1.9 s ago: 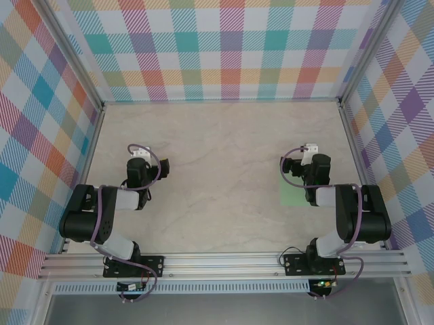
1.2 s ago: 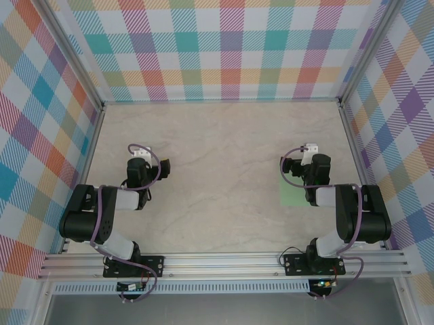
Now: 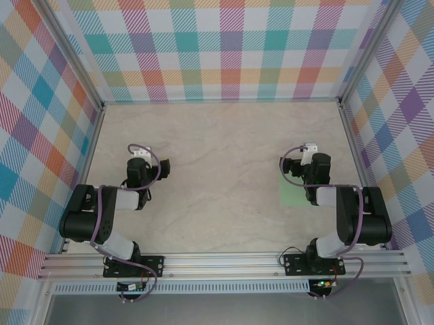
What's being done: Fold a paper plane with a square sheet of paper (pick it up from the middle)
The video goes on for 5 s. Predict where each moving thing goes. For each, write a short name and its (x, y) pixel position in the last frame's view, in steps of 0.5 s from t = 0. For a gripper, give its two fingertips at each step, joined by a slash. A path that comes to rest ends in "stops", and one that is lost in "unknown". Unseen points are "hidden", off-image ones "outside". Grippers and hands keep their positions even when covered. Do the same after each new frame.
light green paper sheet: (304, 184) (304, 184) (304, 184) (304, 184) (270, 182) (254, 181) (252, 181) (251, 182) (250, 184) stops
robot's left gripper: (141, 161)/(164, 160) (128, 147)/(152, 141) (128, 171)/(149, 159) (149, 181)/(166, 170) (168, 193)/(184, 182) (177, 198)/(195, 190) (179, 199)/(196, 191) (186, 200)/(205, 193) (194, 192)/(213, 185) (190, 188)/(210, 181) (189, 187)/(209, 180)
robot's right gripper: (284, 157)/(306, 156) (292, 153)/(314, 159) (279, 169)/(297, 180) (276, 176)/(293, 187) (245, 178)/(262, 187) (231, 172)/(251, 180) (248, 181)/(268, 189) (243, 183)/(262, 193) (243, 176)/(265, 179) (237, 181)/(260, 181) (236, 183)/(259, 183)

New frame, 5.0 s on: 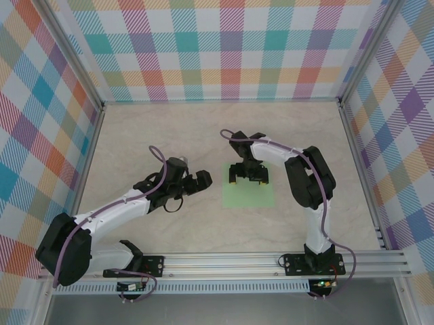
light green paper sheet: (248, 186) (248, 186) (249, 186) (249, 186) (246, 184) (233, 181) (222, 181) (228, 186) (233, 188) (234, 187) (236, 185)
robot's left gripper: (189, 187)/(209, 180) (189, 187)/(209, 180) (189, 187)/(209, 180) (189, 188)/(209, 180) (189, 187)/(209, 179) (190, 188)/(209, 179) (197, 194)/(214, 185) (205, 193)/(220, 185) (218, 192)/(226, 187) (227, 187)/(228, 187) (229, 184)/(229, 184)
robot's right gripper: (236, 183)/(259, 183) (237, 180)/(260, 181) (236, 183)/(258, 184) (237, 183)/(258, 184) (241, 183)/(250, 183) (223, 172)/(229, 174) (224, 179)/(231, 184) (230, 180)/(242, 187) (235, 182)/(246, 189) (237, 183)/(248, 190) (242, 182)/(251, 189)

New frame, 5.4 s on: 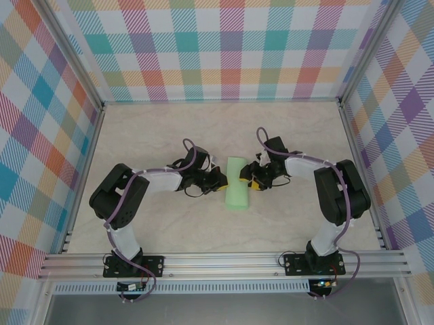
robot's left gripper: (228, 185)/(228, 185) (222, 187)/(228, 184) (206, 181)/(214, 176) (205, 182)/(213, 178) (201, 185)/(210, 180) (191, 188)/(200, 182) (191, 188)/(200, 182) (192, 188)/(201, 183) (193, 188)/(202, 183) (212, 184)/(214, 183) (228, 183)/(228, 183)

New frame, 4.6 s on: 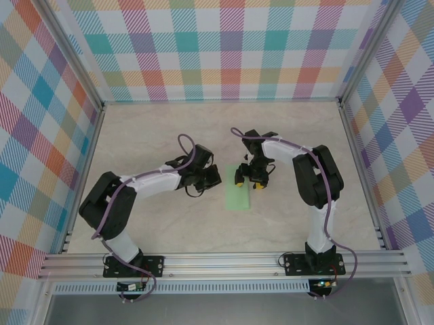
robot's left gripper: (219, 182)/(219, 182) (228, 184)/(228, 184) (230, 185)/(230, 185) (230, 186)/(230, 186) (230, 186)/(230, 186) (230, 186)/(230, 186) (221, 177)/(225, 175) (199, 177)/(204, 174) (199, 178)/(204, 176) stops
robot's right gripper: (240, 186)/(255, 188) (240, 186)/(255, 188) (240, 186)/(255, 188) (239, 185)/(254, 187) (240, 171)/(254, 175) (243, 183)/(254, 187) stops

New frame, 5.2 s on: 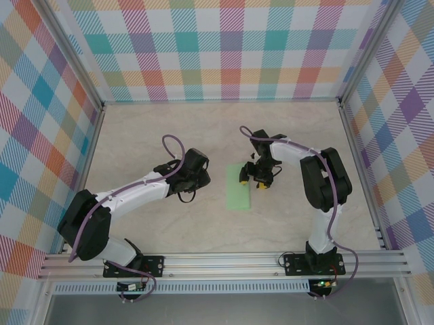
robot's left gripper: (200, 180)/(205, 178) (212, 180)/(212, 180) (229, 180)/(229, 180) (231, 184)/(231, 184) stops
robot's right gripper: (243, 184)/(257, 187) (243, 184)/(257, 187) (243, 184)/(257, 187) (243, 184)/(257, 188) (242, 183)/(257, 187) (241, 172)/(247, 174) (242, 184)/(244, 184) (246, 191)/(248, 192) (244, 189)/(246, 190) (245, 196)/(246, 197) (245, 195)/(247, 196)

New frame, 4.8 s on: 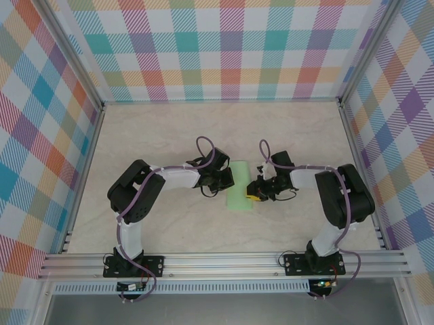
robot's right gripper: (245, 195)/(247, 196) (248, 202)/(248, 202) (246, 200)/(247, 200) (247, 206)/(248, 207) (247, 204)/(247, 205) (247, 208)/(248, 208) (247, 182)/(248, 182) (247, 185)/(247, 185) (246, 182)/(247, 182) (246, 179)/(246, 180) (245, 173)/(245, 173)

